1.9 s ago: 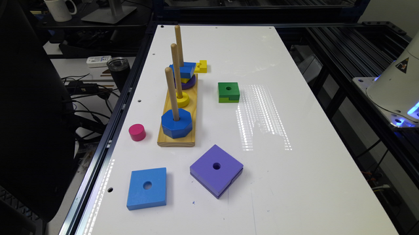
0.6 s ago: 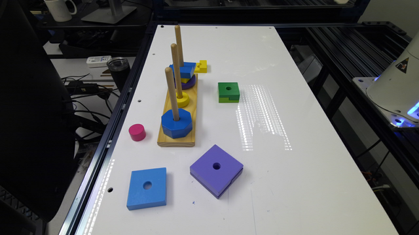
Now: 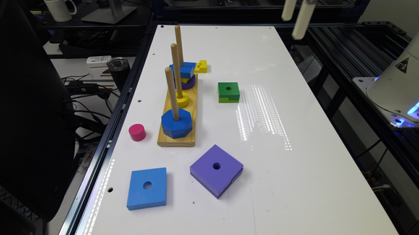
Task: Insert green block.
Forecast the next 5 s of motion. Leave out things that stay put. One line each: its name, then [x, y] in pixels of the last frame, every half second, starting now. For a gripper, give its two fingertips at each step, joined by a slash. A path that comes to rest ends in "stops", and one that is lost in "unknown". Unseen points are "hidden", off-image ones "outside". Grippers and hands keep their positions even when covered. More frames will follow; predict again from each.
white robot gripper: [297, 37]/[286, 18] [264, 61]/[258, 41] [247, 72]/[242, 53] [239, 78]/[235, 58] [239, 78]/[235, 59] [239, 83]/[235, 64] [238, 91]/[234, 71] [236, 99]/[233, 78] [234, 106]/[232, 86] stops

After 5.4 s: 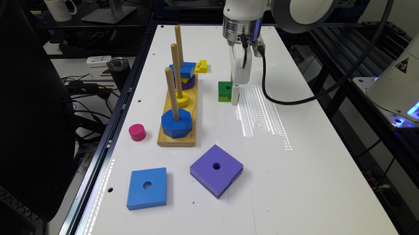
green square block: [228, 91] [228, 91] [228, 91] [228, 90] [228, 81] [230, 67] [234, 47] [237, 27] [238, 12] [237, 7] [237, 6]
white robot gripper: [234, 104]/[232, 89] [234, 104]/[232, 89] [234, 104]/[232, 89] [234, 103]/[231, 87] [234, 94]/[232, 78] [236, 80]/[234, 64] [241, 60]/[238, 44] [246, 40]/[241, 23] [247, 27]/[242, 10] [246, 21]/[242, 4] [246, 20]/[242, 4]

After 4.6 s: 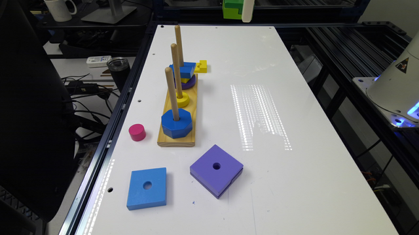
green square block: [237, 6] [237, 6] [238, 7] [237, 8] [232, 12] [217, 21] [201, 31] [184, 41] [173, 47] [170, 49] [166, 51]
white robot gripper: [246, 20]/[242, 3] [246, 21]/[242, 4] [247, 21]/[242, 4] [246, 22]/[242, 5] [242, 27]/[238, 9] [226, 37]/[224, 18] [209, 48]/[209, 27] [192, 59]/[194, 37] [181, 66]/[185, 43] [178, 69]/[183, 45] [175, 71]/[182, 47]

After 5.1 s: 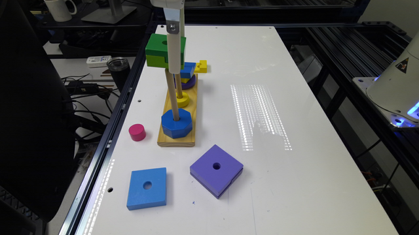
green square block: [166, 52] [166, 52] [167, 53] [168, 55] [169, 60] [169, 61] stops
white robot gripper: [174, 72]/[181, 48] [175, 72]/[182, 48] [175, 73]/[183, 49] [177, 75]/[184, 51] [177, 80]/[184, 56] [177, 82]/[184, 57] stops

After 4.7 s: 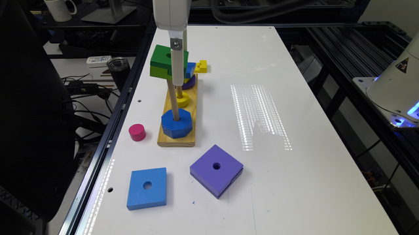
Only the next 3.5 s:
green square block: [169, 63] [169, 64] [169, 68] [169, 69] [169, 71] [169, 71] [174, 106] [175, 114]
white robot gripper: [178, 84]/[185, 60] [178, 85]/[185, 61] [178, 89]/[184, 64] [177, 89]/[184, 65] [177, 90]/[183, 66] [177, 91]/[183, 67] [176, 93]/[183, 68] [176, 94]/[184, 67]

